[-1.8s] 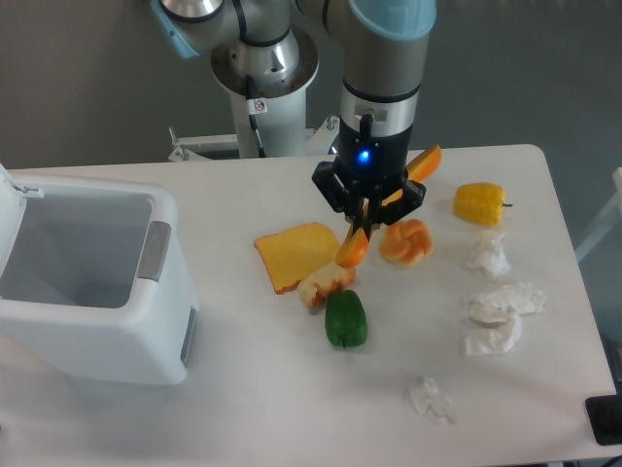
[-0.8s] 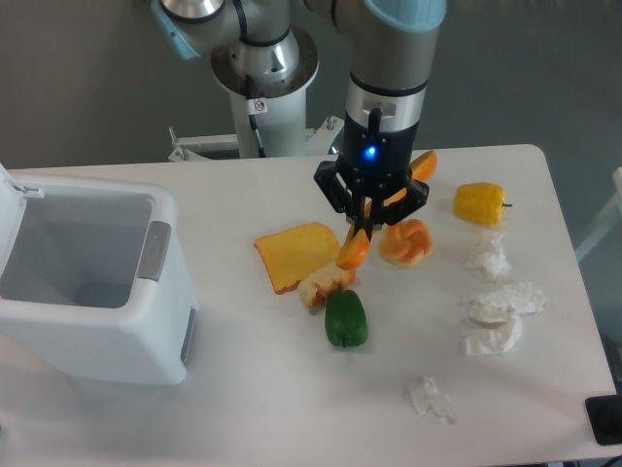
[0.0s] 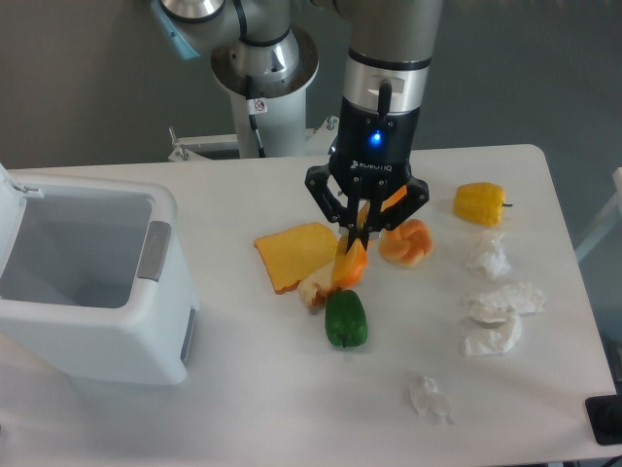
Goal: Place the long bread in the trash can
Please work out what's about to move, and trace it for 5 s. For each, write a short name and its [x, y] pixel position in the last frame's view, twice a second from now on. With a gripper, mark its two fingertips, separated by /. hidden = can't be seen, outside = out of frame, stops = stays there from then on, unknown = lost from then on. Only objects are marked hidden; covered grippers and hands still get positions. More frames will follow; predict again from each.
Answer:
long orange bread: [368, 230] [337, 230] [300, 213] [246, 189] [188, 181] [149, 172] [121, 172] [95, 177] [72, 182] [55, 189] [48, 202]
gripper: [355, 254]/[355, 254] [342, 259]/[342, 259] [291, 212]/[291, 212] [227, 190]/[227, 190] [157, 179]/[157, 179] [126, 168]/[126, 168] [93, 165]/[93, 165] [64, 171]/[64, 171] [34, 175]/[34, 175] outside outside

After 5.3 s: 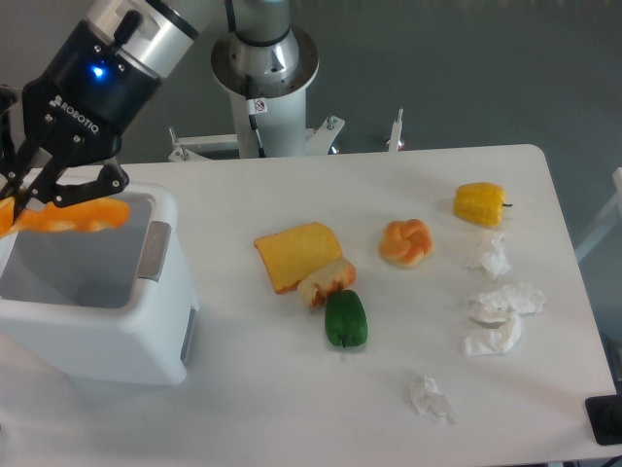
long orange bread: [47, 216] [49, 231] [51, 239] [54, 241] [58, 256] [90, 270] [139, 265] stops
gripper: outside [3, 238]/[3, 238] [11, 243]/[11, 243] [16, 248]/[16, 248] [30, 256]/[10, 244] [41, 262]/outside [63, 259]/outside [162, 269]/[79, 224] [269, 268]/[190, 252] [318, 247]/[244, 247] [325, 233]/[259, 232]

